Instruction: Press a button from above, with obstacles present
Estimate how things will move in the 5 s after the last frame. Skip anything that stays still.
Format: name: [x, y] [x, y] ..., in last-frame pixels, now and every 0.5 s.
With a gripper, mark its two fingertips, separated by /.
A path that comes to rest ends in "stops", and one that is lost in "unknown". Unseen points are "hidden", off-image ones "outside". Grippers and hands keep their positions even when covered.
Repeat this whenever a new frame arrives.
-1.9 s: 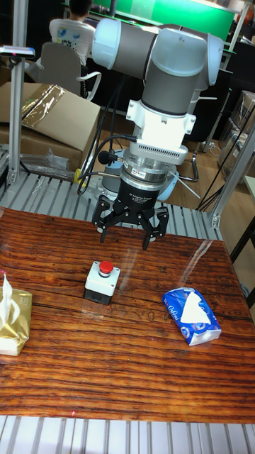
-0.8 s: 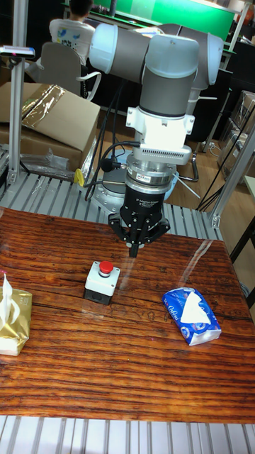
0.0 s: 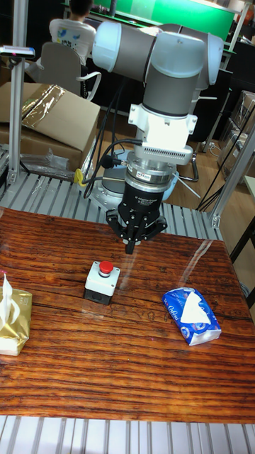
black two-finger gripper: [127, 253]/[131, 253] [127, 253]/[130, 254] [127, 253]/[130, 254] [128, 254]/[131, 255] [130, 255]/[133, 256] [132, 255]/[136, 255] [133, 252]/[137, 252] [134, 249]/[138, 250] [133, 241]/[136, 241] [128, 233]/[131, 233] [122, 226]/[125, 227]

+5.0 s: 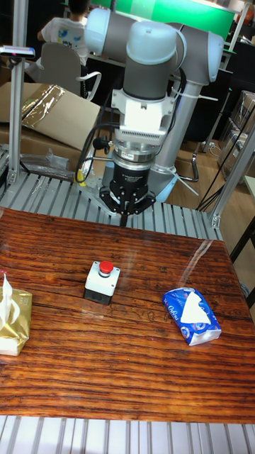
black two-finger gripper: [122, 226]/[125, 227] [118, 236]/[121, 237] [115, 246]/[118, 247] [110, 254]/[113, 255] [108, 258]/[111, 258] [107, 260]/[110, 261] [105, 263]/[109, 263] [105, 264]/[108, 265] [105, 266]/[108, 266] [104, 266]/[107, 266] [106, 262]/[109, 263]

